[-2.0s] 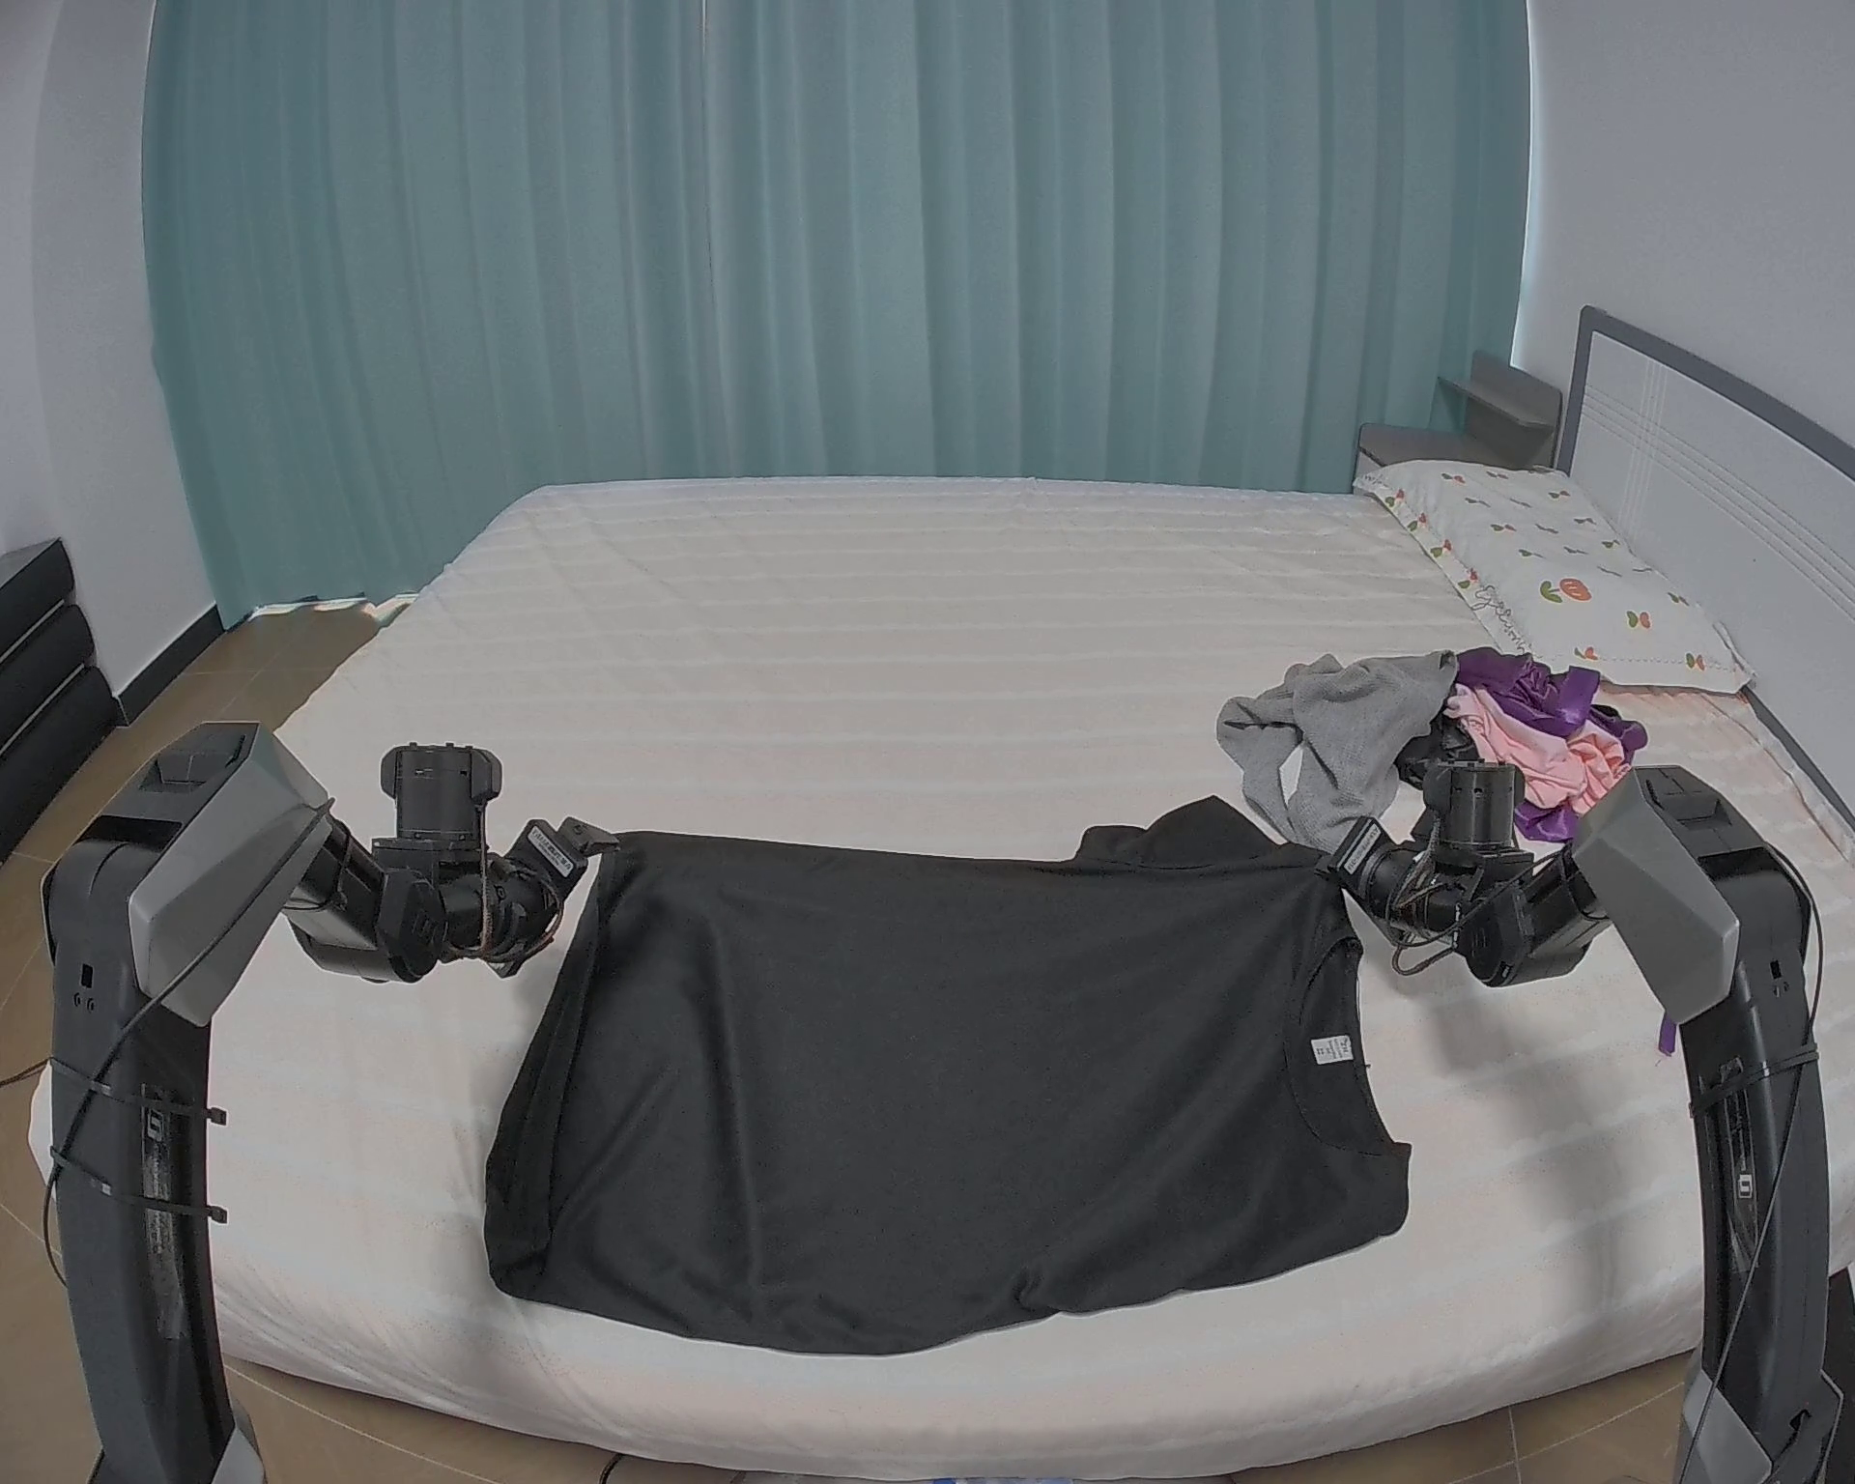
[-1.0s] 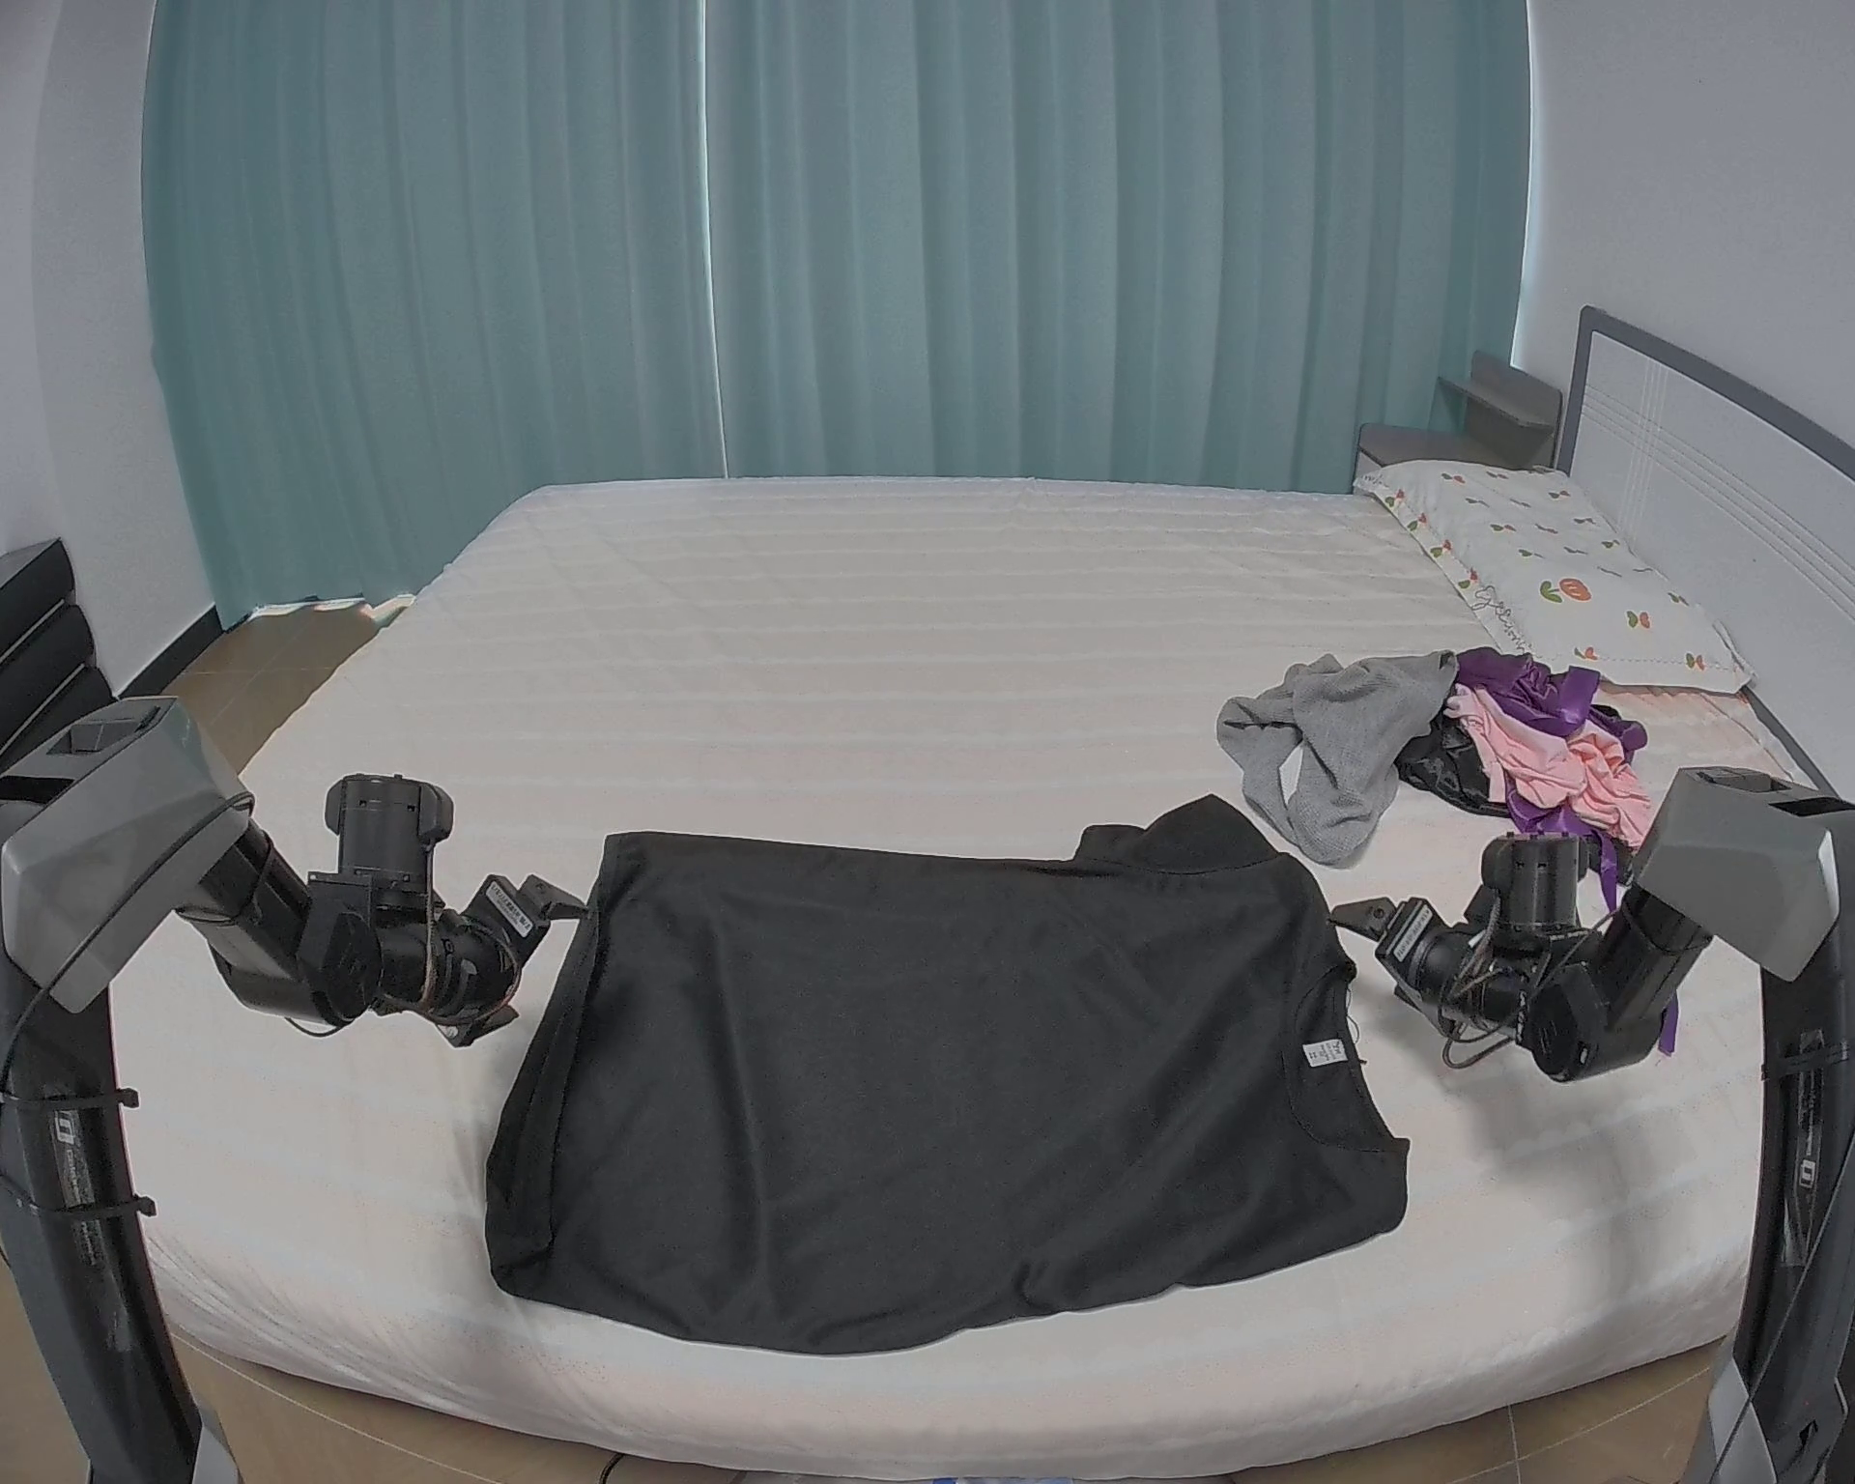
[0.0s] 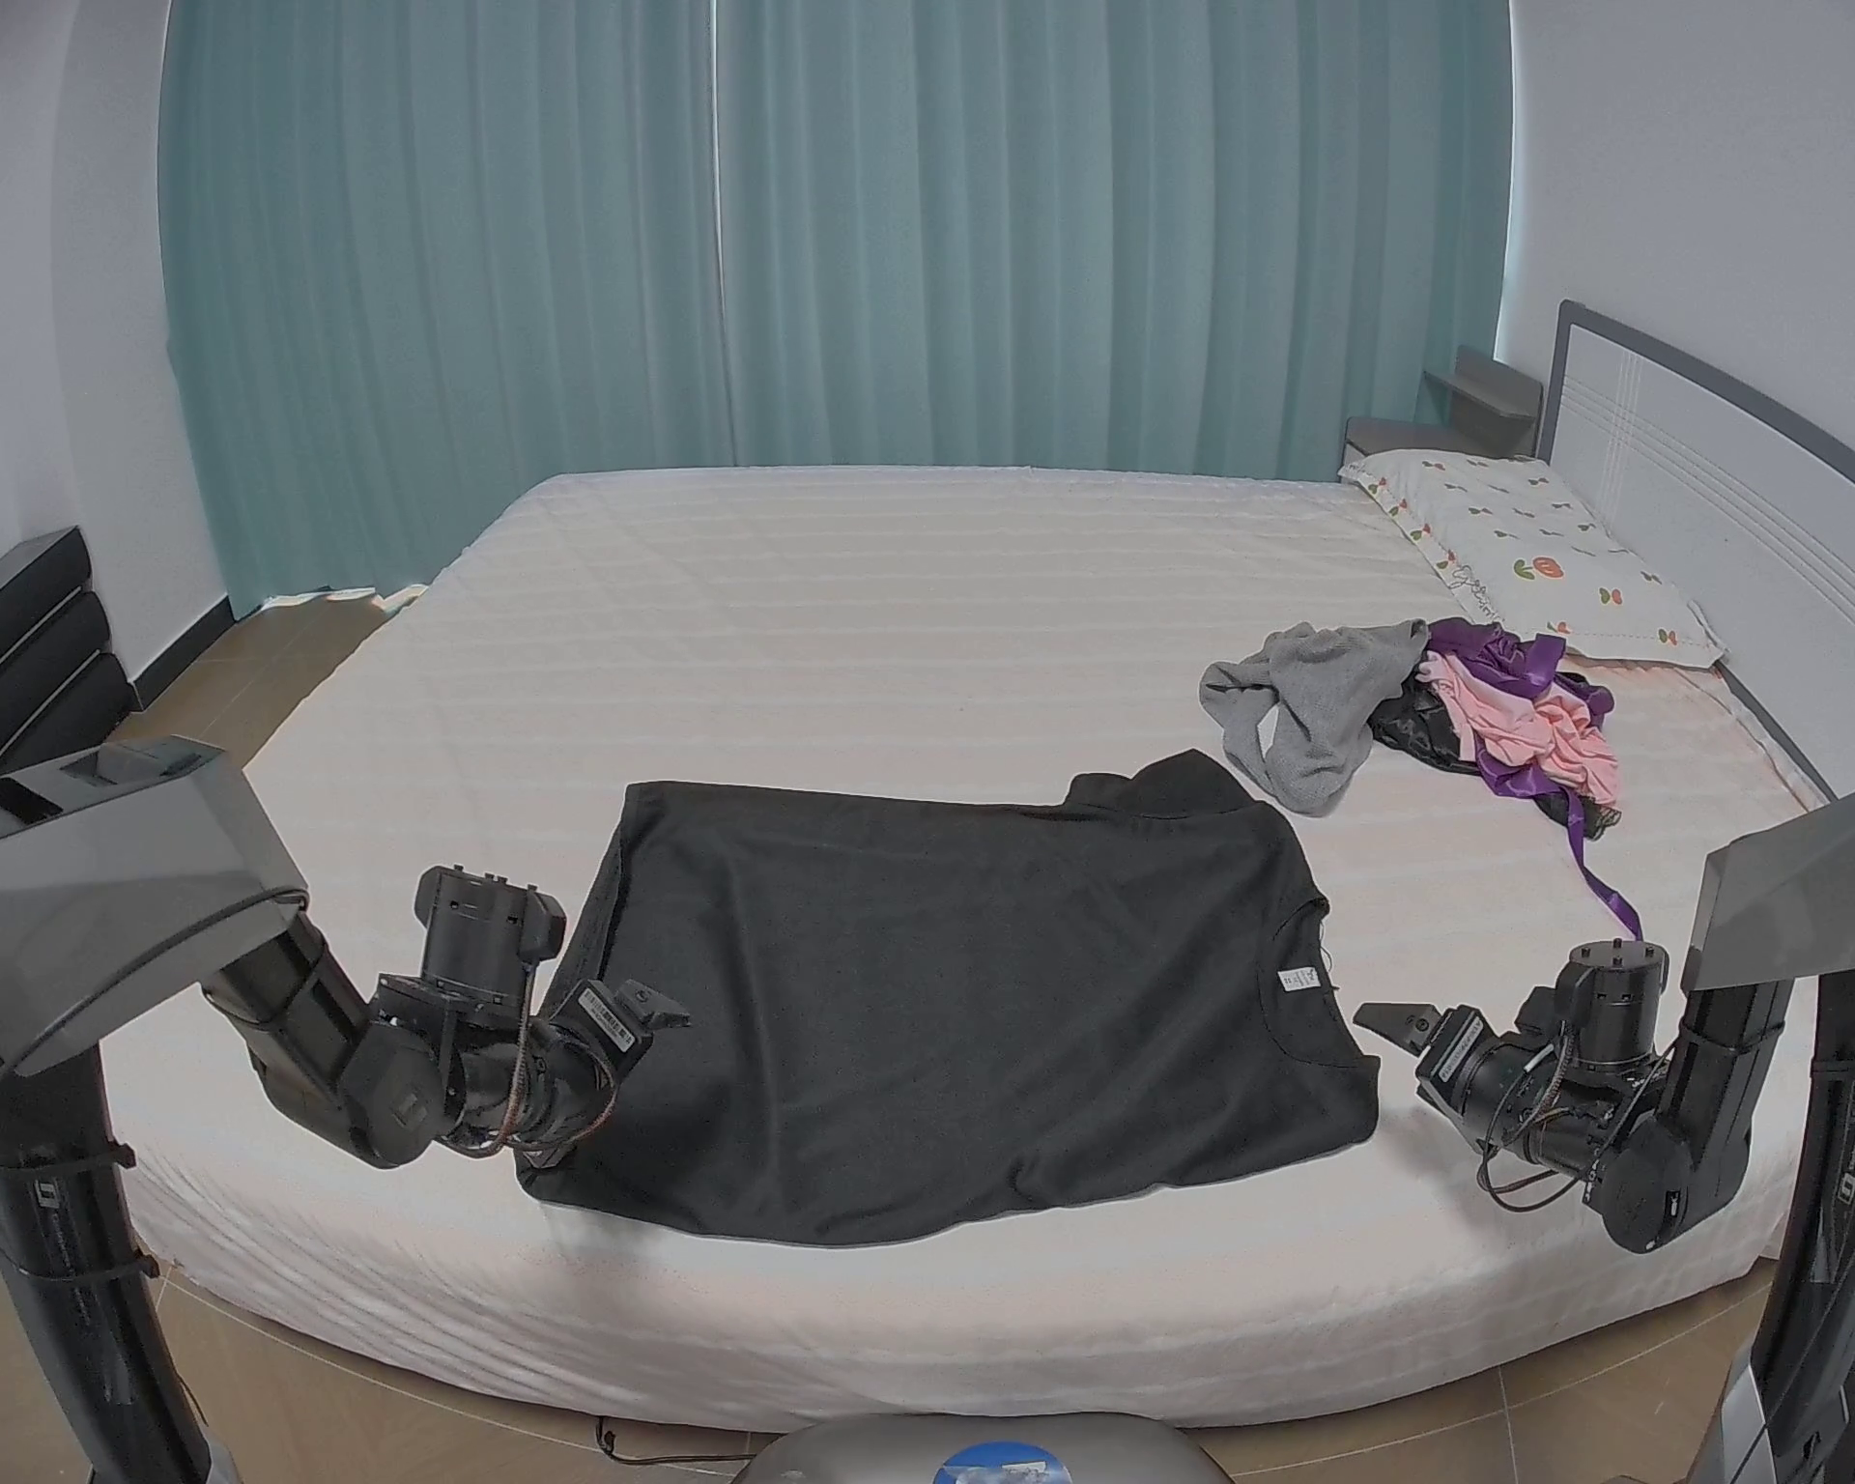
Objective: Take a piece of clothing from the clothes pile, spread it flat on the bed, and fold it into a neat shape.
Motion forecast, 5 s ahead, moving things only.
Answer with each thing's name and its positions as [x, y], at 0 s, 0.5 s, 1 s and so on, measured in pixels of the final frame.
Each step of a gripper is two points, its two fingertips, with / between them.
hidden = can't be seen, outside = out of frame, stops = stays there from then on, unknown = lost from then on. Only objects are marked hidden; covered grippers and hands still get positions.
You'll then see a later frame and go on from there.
black T-shirt: [945, 994] [942, 994] [939, 994] [936, 994] [938, 994] [939, 994] [939, 989] [936, 963] [934, 938] stops
robot's left gripper: [599, 1122]/[682, 1022] [537, 1139]/[626, 1055] [419, 1137]/[493, 1048] [423, 1159]/[498, 1071] [466, 1169]/[550, 1091] [512, 1125]/[518, 1120] [503, 1109]/[509, 1104] [491, 1030]/[495, 1023] [485, 997]/[489, 990] [493, 1025]/[498, 1018] [493, 1043]/[497, 1036]
robot's right gripper: [1364, 1010]/[1424, 1083] [1364, 1015]/[1424, 1089] [1364, 1018]/[1424, 1091] [1364, 1019]/[1424, 1093] [1363, 1023]/[1423, 1096] [1343, 1051]/[1409, 1117] [1322, 1071]/[1357, 1098] [1339, 981]/[1343, 984] [1303, 825]/[1306, 830] [1215, 836]/[1277, 894] [1245, 895]/[1318, 959]

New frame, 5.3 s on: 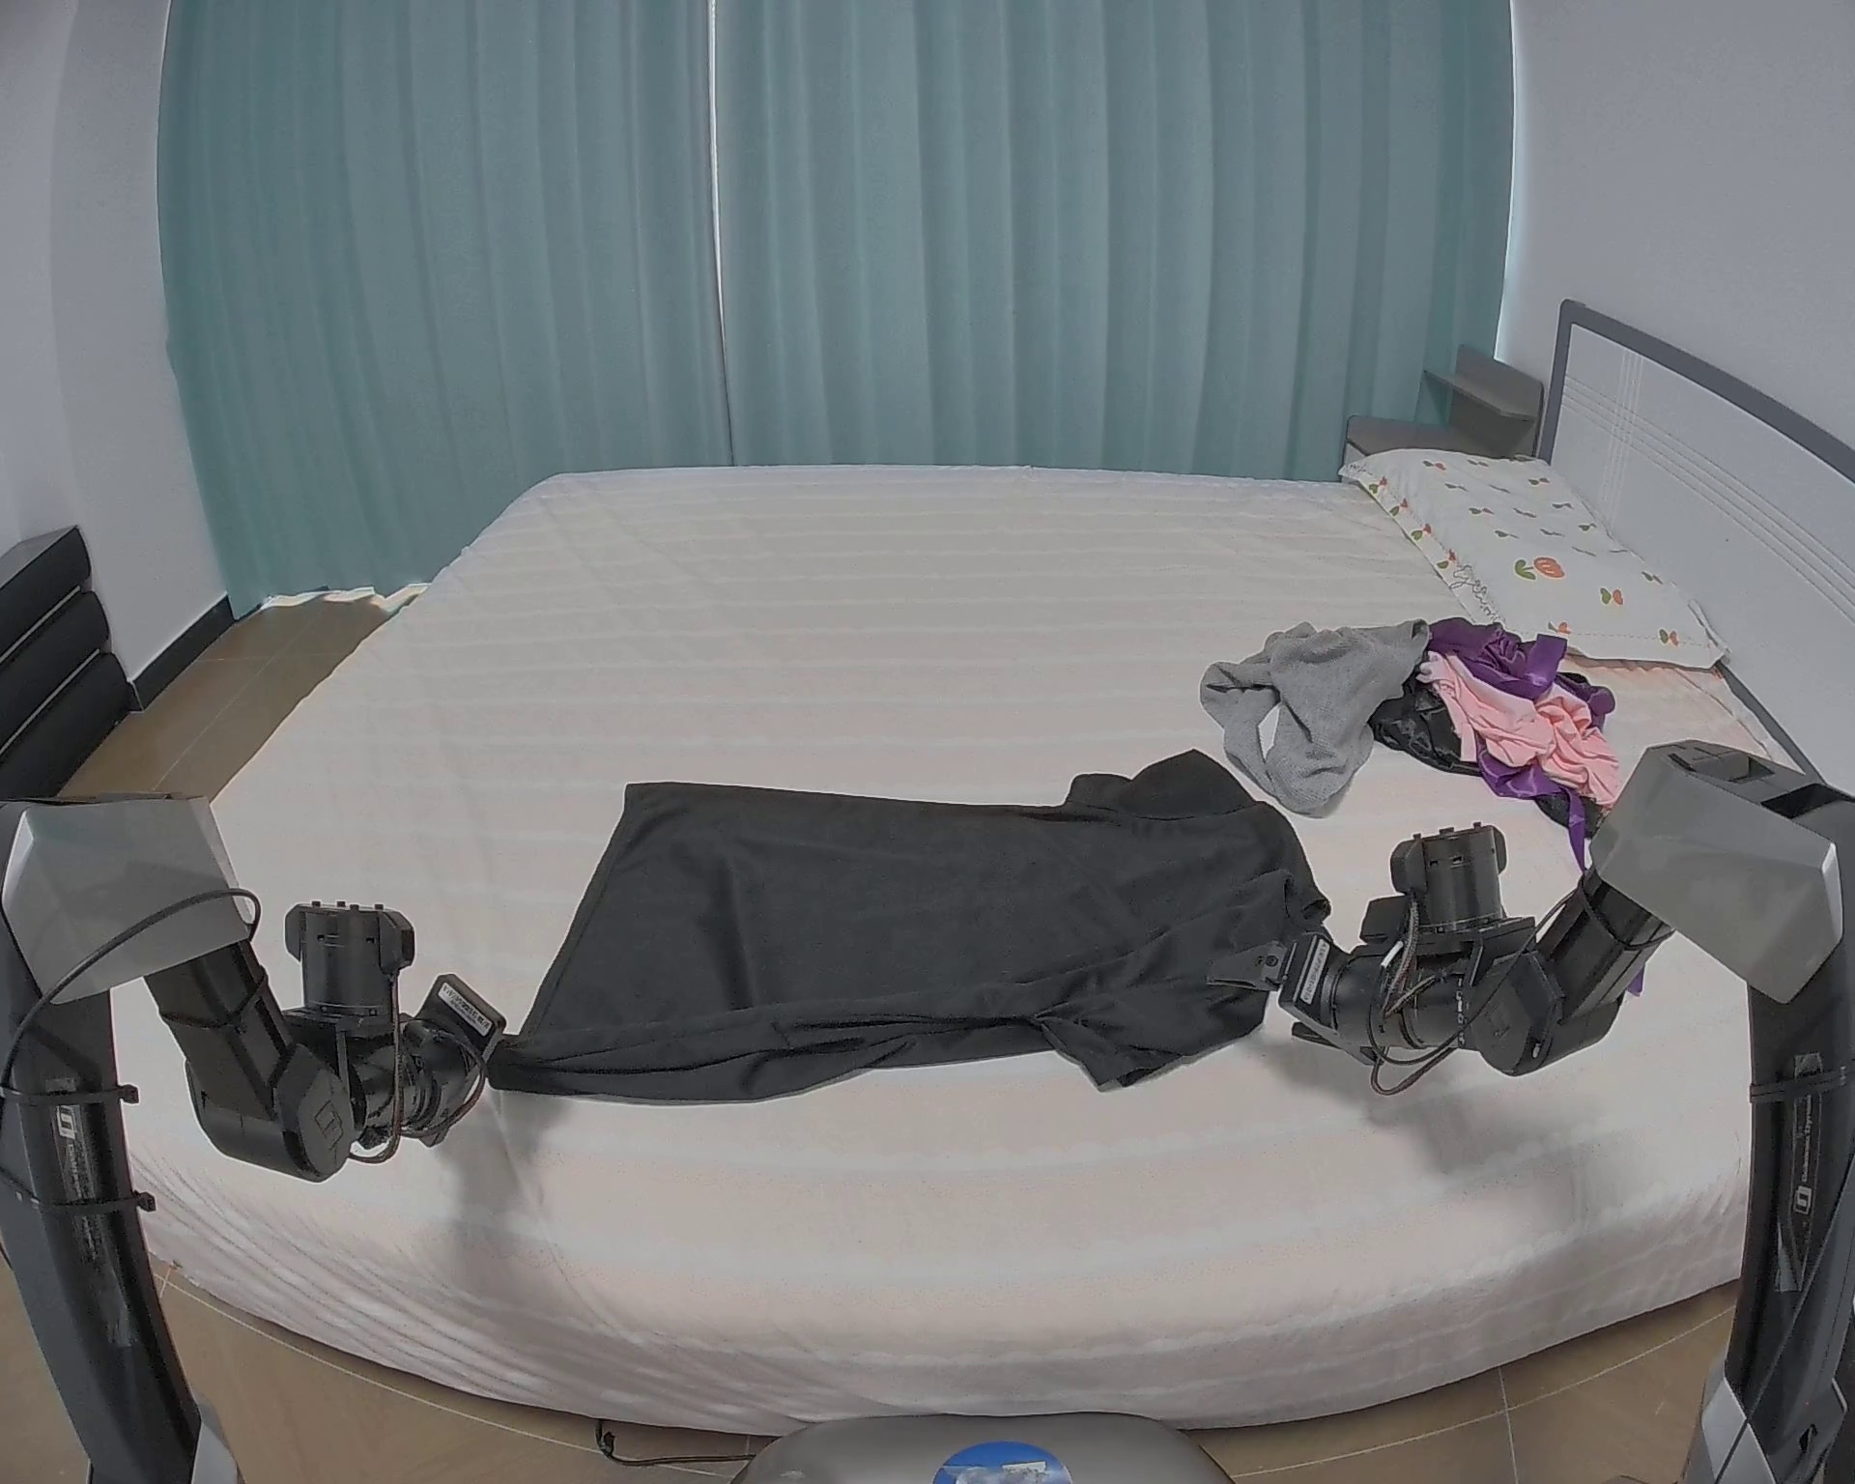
black T-shirt: [933, 930] [933, 930] [934, 932] [945, 954] [962, 1002] [973, 1044] stops
robot's left gripper: [493, 1049]/[497, 1042] [493, 1050]/[497, 1044] [493, 1049]/[497, 1042] [496, 1086]/[500, 1079] [489, 1173]/[495, 1167] [483, 1236]/[490, 1232] [484, 1259]/[491, 1254] [489, 1266]/[496, 1263] [489, 1266]/[497, 1262] [490, 1252]/[497, 1249] [493, 1249]/[500, 1245]
robot's right gripper: [1222, 968]/[1301, 1022] [1190, 971]/[1267, 1023] [1224, 986]/[1228, 989] [1319, 1021]/[1323, 1025] [1421, 1110]/[1425, 1114] [1444, 1216]/[1448, 1218] [1433, 1259]/[1439, 1260] [1369, 1204]/[1456, 1223] [1361, 1148]/[1431, 1174] [1392, 1082]/[1397, 1084] [1357, 1011]/[1362, 1014]

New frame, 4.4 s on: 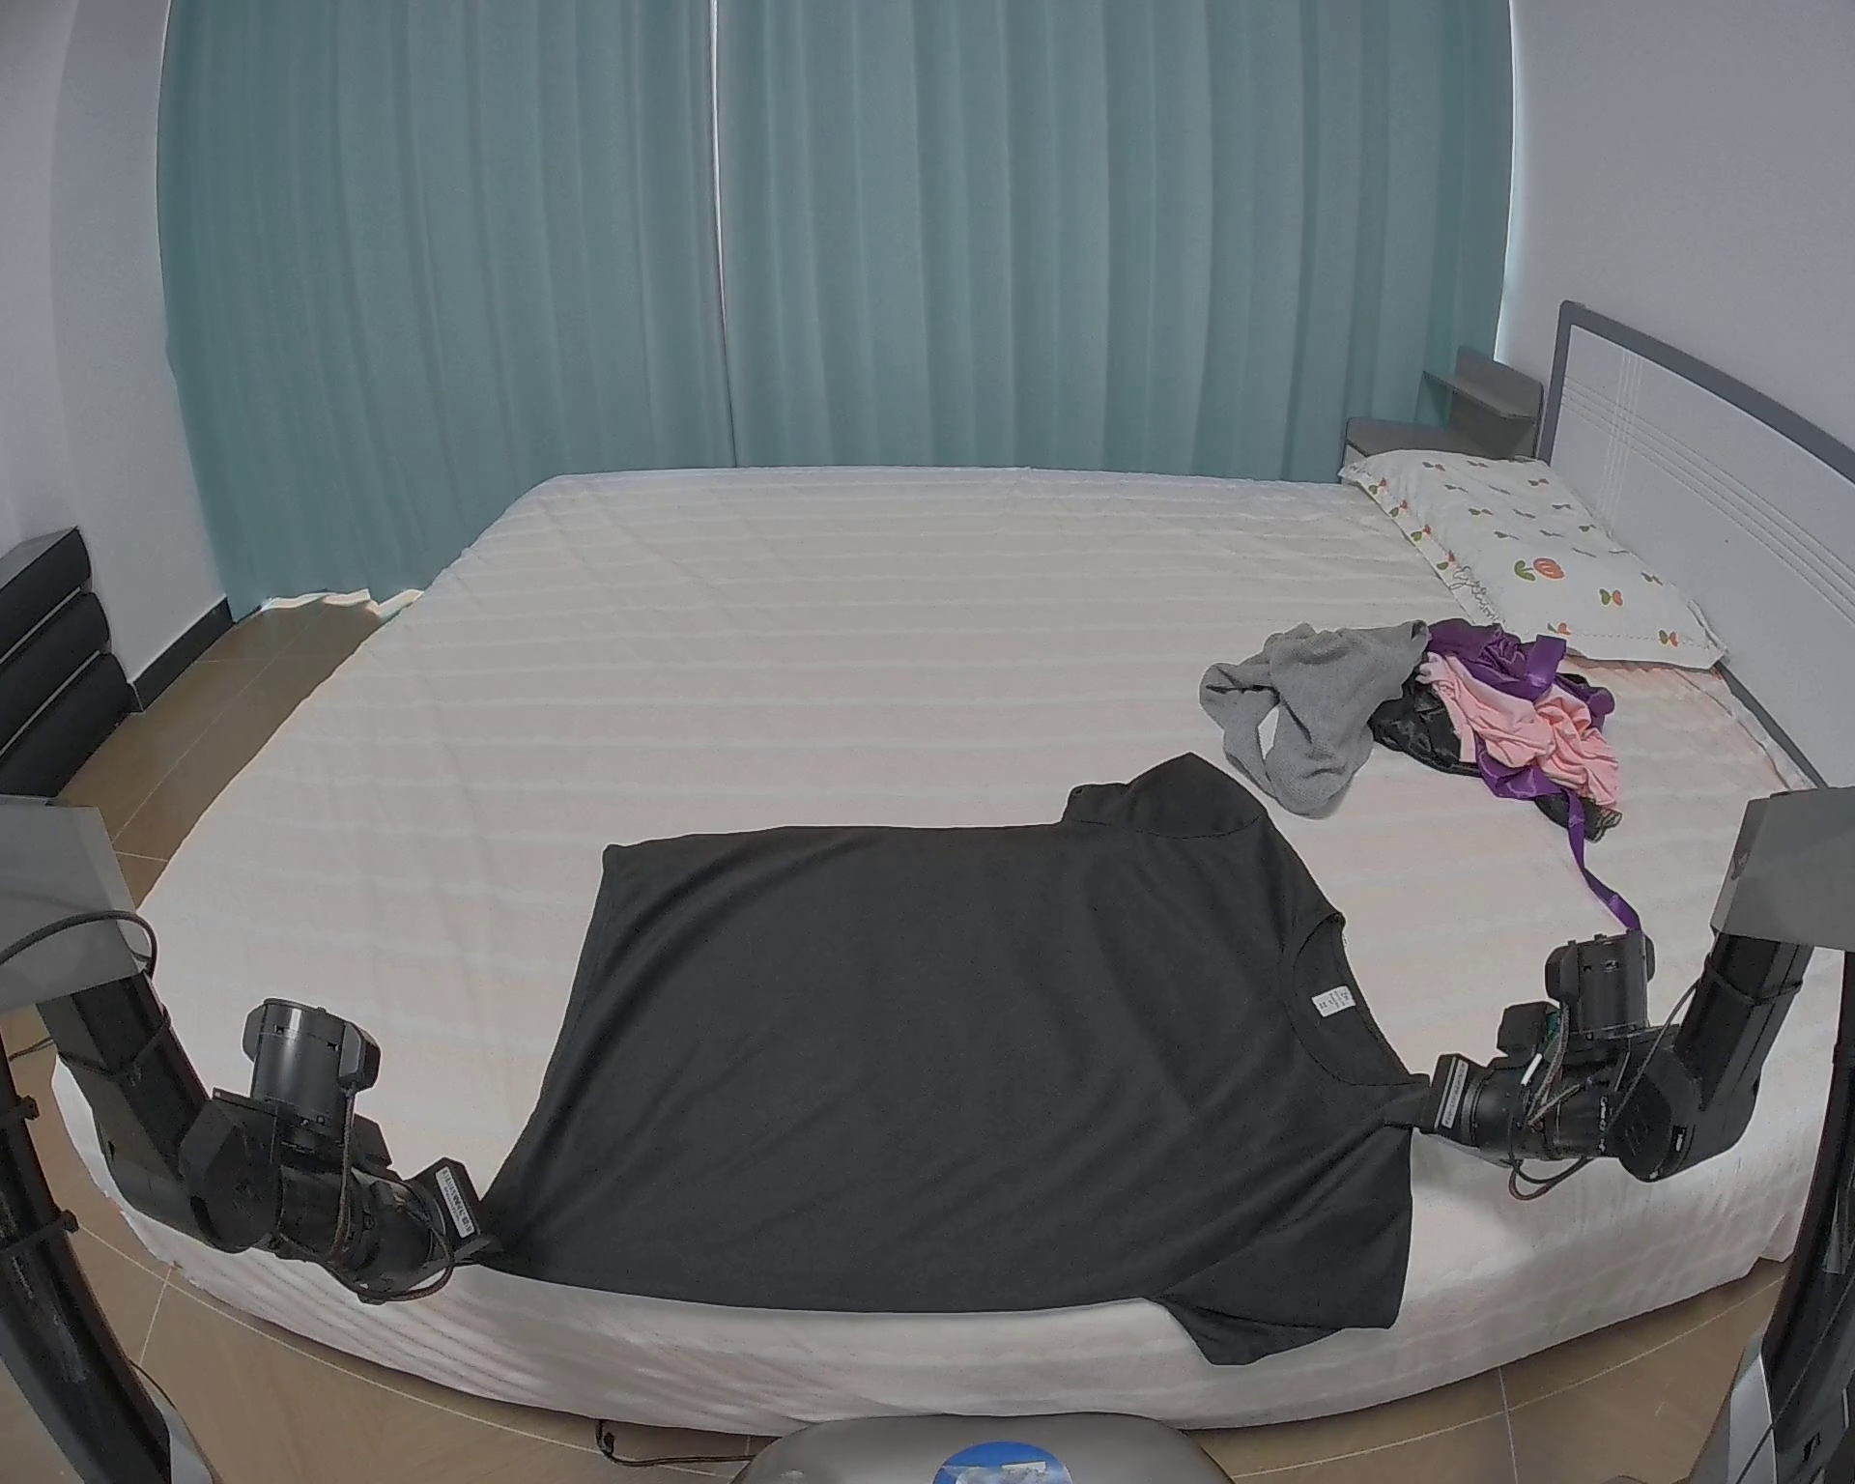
black T-shirt: [968, 1058] [967, 1052] [966, 1046] [965, 1041] [965, 1041] [967, 1048] [973, 1068] [974, 1084] [974, 1087] [990, 1088] [1017, 1108]
robot's left gripper: [490, 1255]/[497, 1251] [492, 1248]/[499, 1244] [494, 1252]/[501, 1248] [494, 1253]/[501, 1249] [494, 1252]/[501, 1249] [493, 1259]/[499, 1255] [483, 1272]/[491, 1269] [471, 1292]/[488, 1287] [415, 1275]/[522, 1232] [410, 1225]/[504, 1161] [417, 1215]/[505, 1141]
robot's right gripper: [1393, 1110]/[1397, 1112] [1368, 1010]/[1372, 1013] [1333, 1018]/[1408, 1060] [1335, 1144]/[1414, 1168] [1313, 1155]/[1360, 1168] [1392, 1196]/[1397, 1197] [1428, 1292]/[1432, 1292] [1408, 1329]/[1449, 1327] [1379, 1167]/[1449, 1212] [1355, 1116]/[1415, 1175] [1354, 1109]/[1413, 1172]

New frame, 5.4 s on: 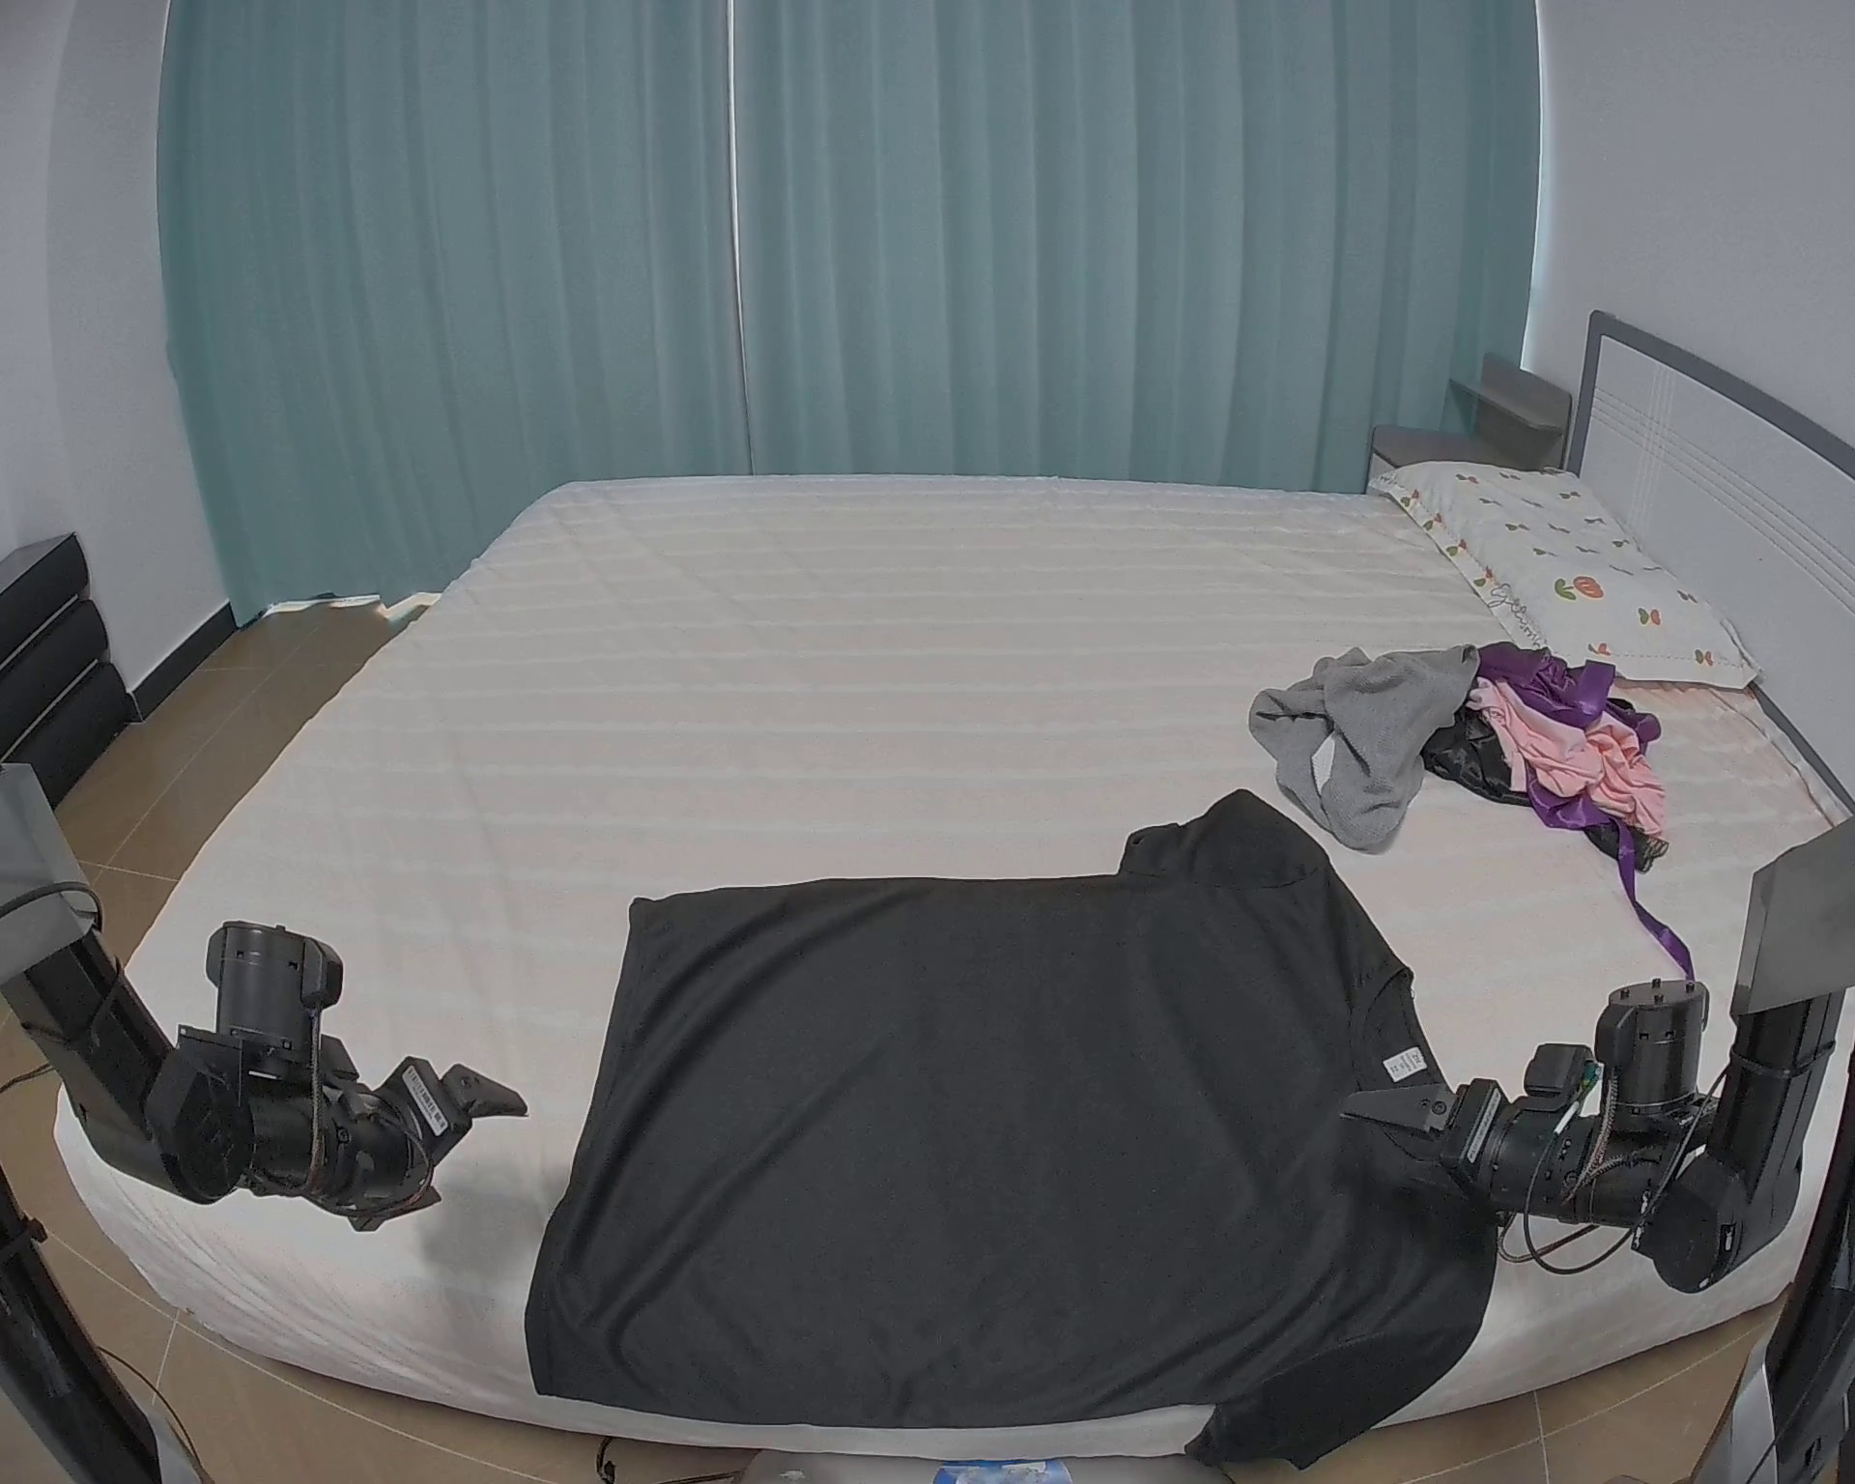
robot's left gripper: [437, 1196]/[522, 1112] [480, 1046]/[557, 951] [581, 913]/[654, 829] [621, 922]/[695, 849] [613, 948]/[696, 888] [632, 914]/[654, 897] [615, 871]/[619, 867] [611, 914]/[681, 848] [620, 940]/[694, 873] [659, 912]/[664, 908] [634, 873]/[638, 869]
robot's right gripper: [1351, 1101]/[1408, 1164] [1353, 1095]/[1405, 1166] [1355, 1092]/[1404, 1169] [1354, 1094]/[1402, 1171] [1351, 1099]/[1400, 1176] [1348, 1100]/[1397, 1176] [1372, 1047]/[1422, 1121] [1363, 1054]/[1415, 1128] [1370, 1035]/[1420, 1110] [1383, 928]/[1429, 1007] [1349, 824]/[1399, 903]

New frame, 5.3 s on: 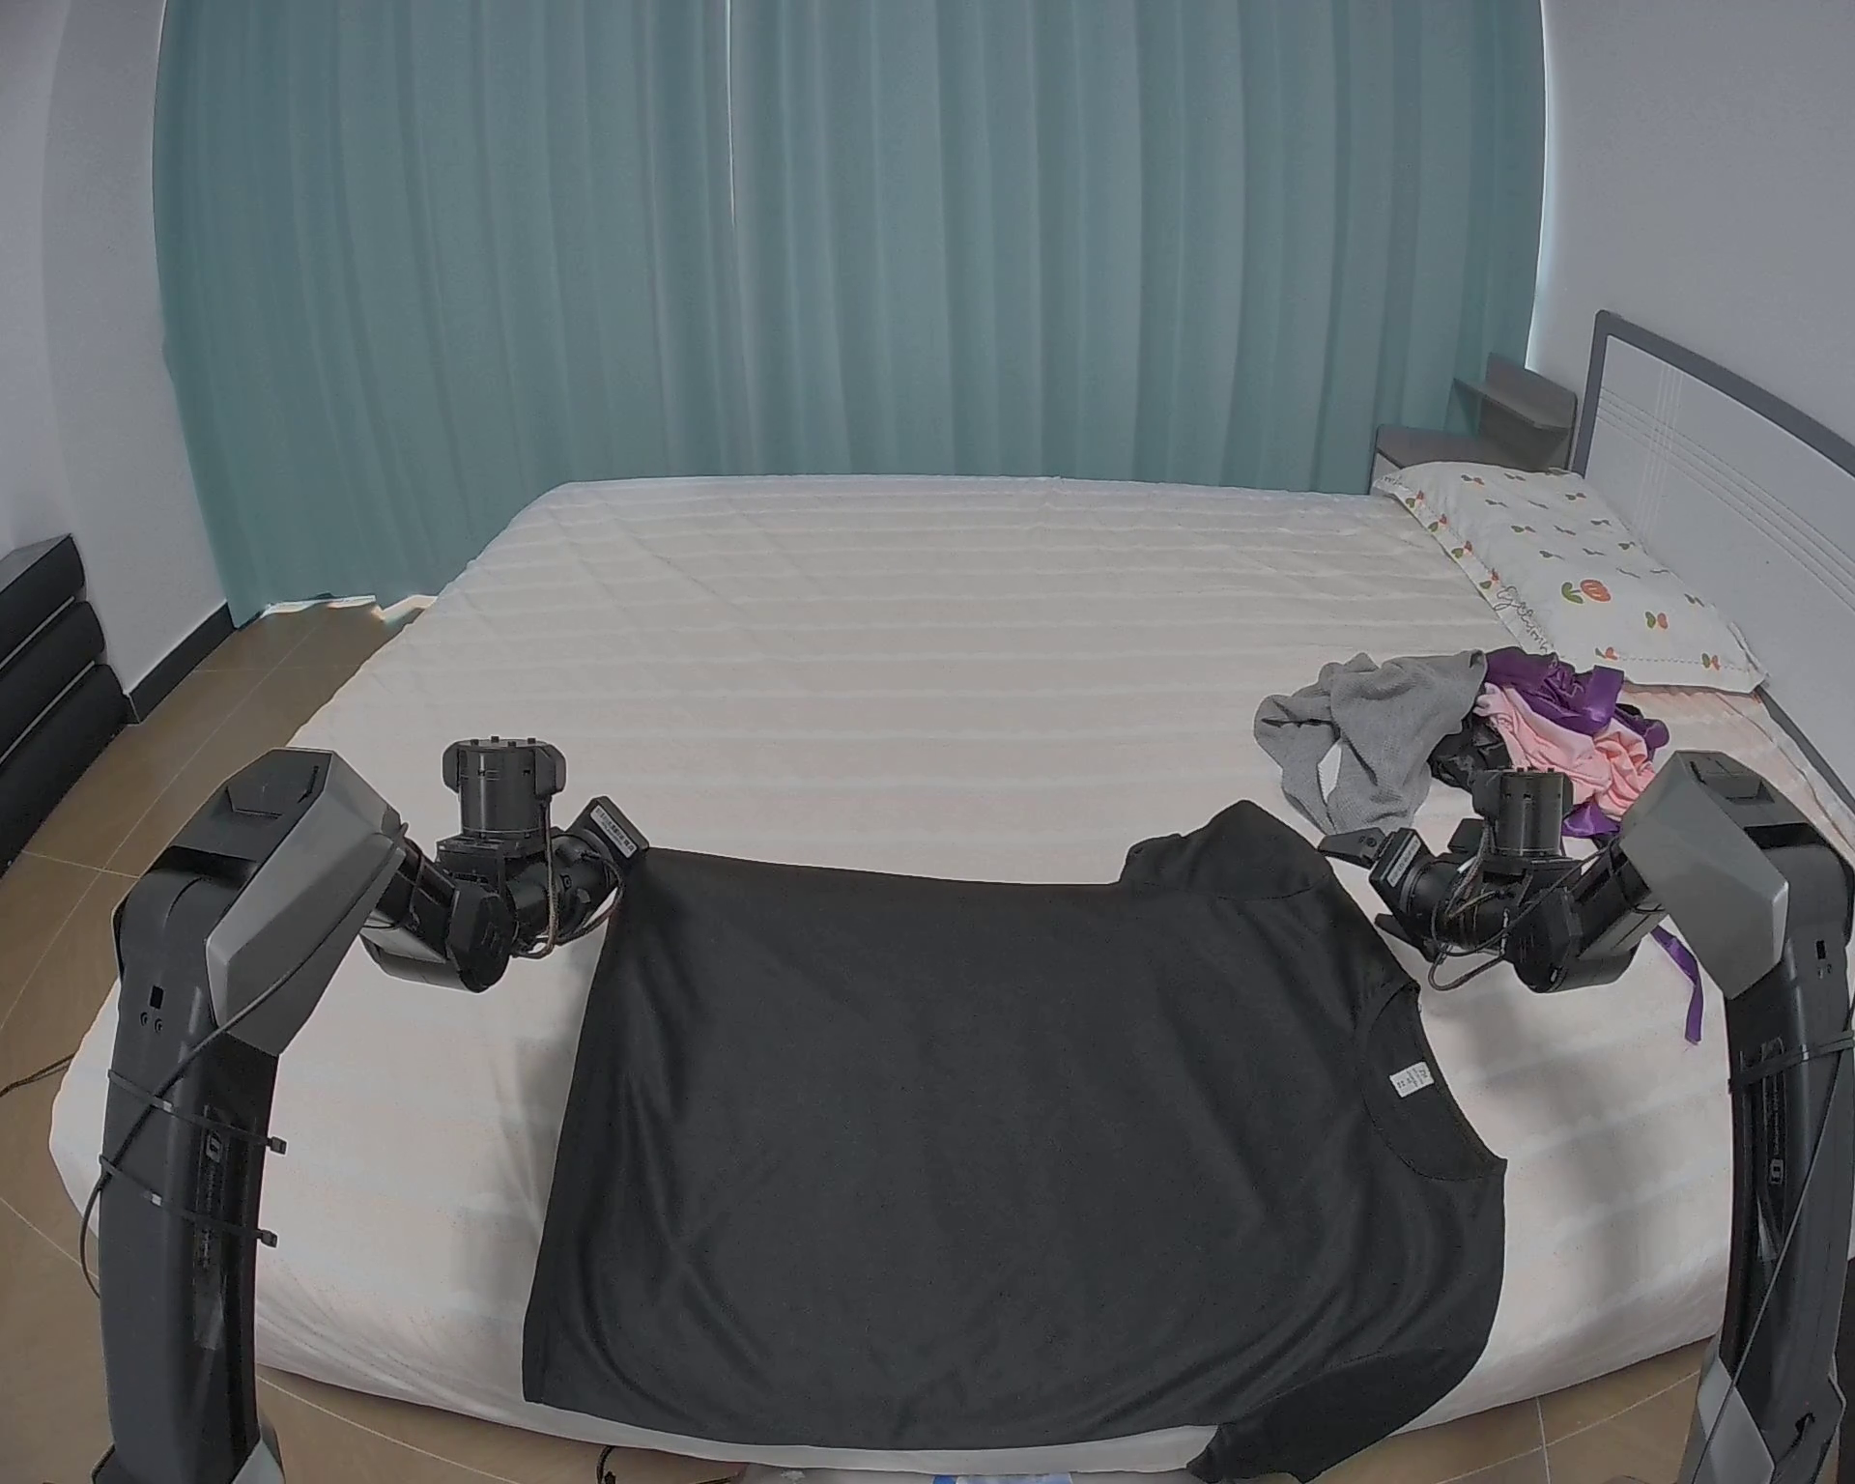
black T-shirt: [1020, 1151] [1020, 1151] [1021, 1138] [1023, 1105] [1023, 1109] [1023, 1122] [1023, 1122] [1020, 1078] [1010, 1041] [971, 1042] [971, 1048]
robot's left gripper: [627, 857]/[631, 853] [627, 856]/[631, 851] [614, 845]/[618, 841] [608, 833]/[612, 829] [606, 875]/[635, 841] [576, 922]/[642, 844] [533, 1025]/[605, 939] [515, 1149]/[589, 1062] [520, 1165]/[592, 1071] [507, 1183]/[581, 1096] [478, 1233]/[567, 1179]
robot's right gripper: [1326, 844]/[1380, 915] [1325, 886]/[1356, 920] [1361, 837]/[1364, 841] [1372, 763]/[1375, 767] [1340, 802]/[1366, 830] [1342, 819]/[1400, 888] [1391, 927]/[1455, 1005] [1403, 1047]/[1464, 1125] [1400, 1069]/[1456, 1147] [1395, 1092]/[1453, 1167] [1388, 1105]/[1448, 1179]

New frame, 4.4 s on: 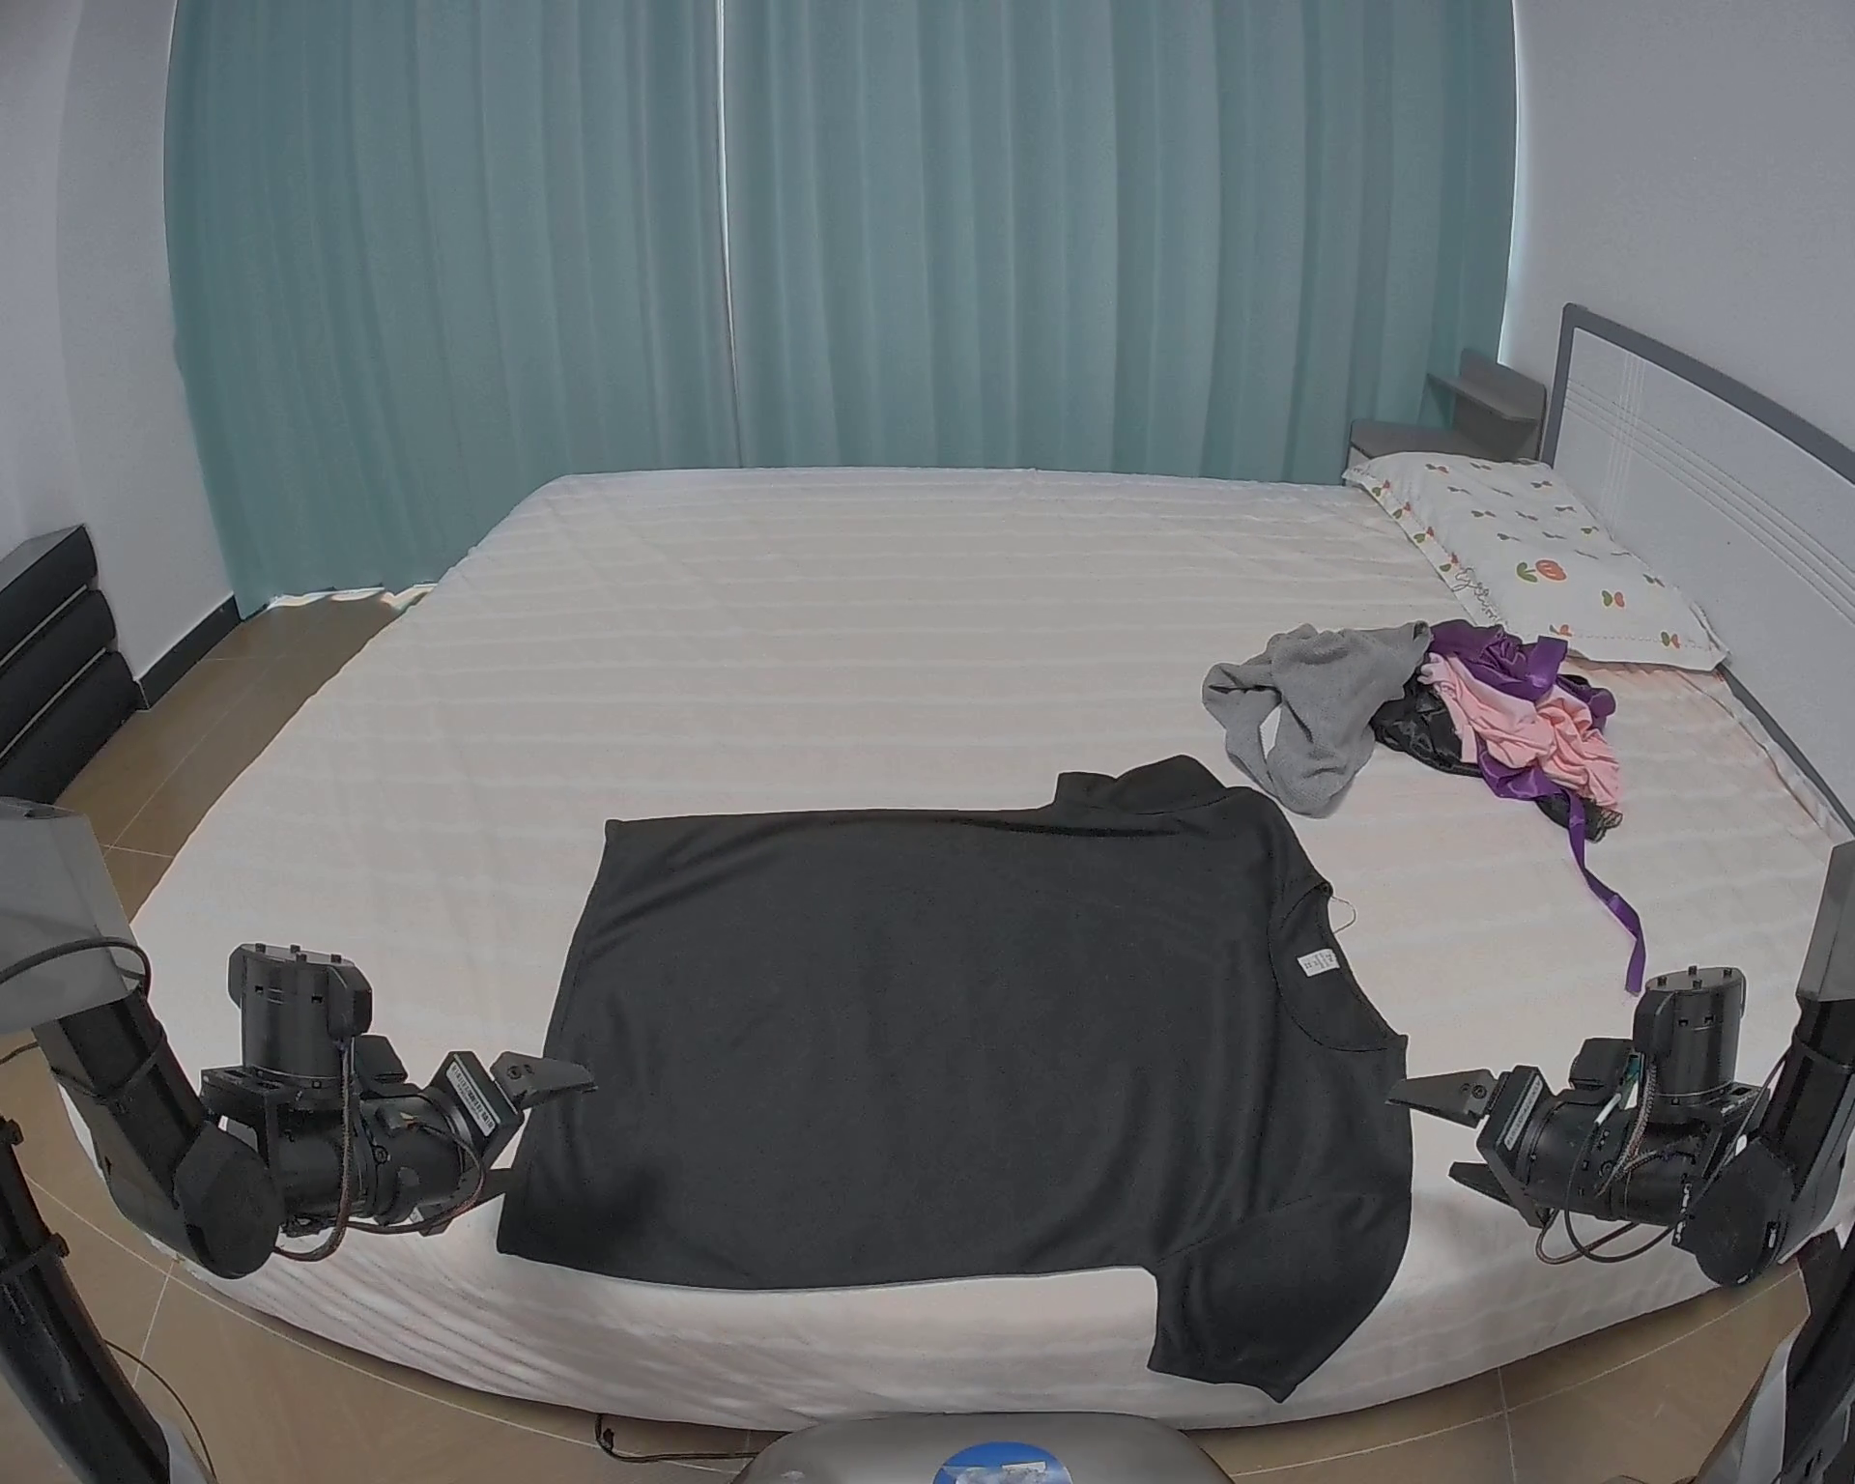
robot's left gripper: [511, 1176]/[584, 1084] [478, 1225]/[565, 1166] [487, 1223]/[582, 1176] [500, 1234]/[598, 1191] [534, 1232]/[540, 1230] [505, 1219]/[510, 1216] [497, 1201]/[501, 1197] stops
robot's right gripper: [1397, 1089]/[1454, 1165] [1389, 1103]/[1448, 1177] [1389, 1098]/[1448, 1171] [1387, 1104]/[1446, 1177] [1388, 1104]/[1446, 1177] [1389, 1114]/[1449, 1186] [1365, 1116]/[1431, 1183] [1377, 1106]/[1389, 1118] [1377, 1019]/[1380, 1023] [1369, 990]/[1400, 1026] [1380, 1048]/[1444, 1105]

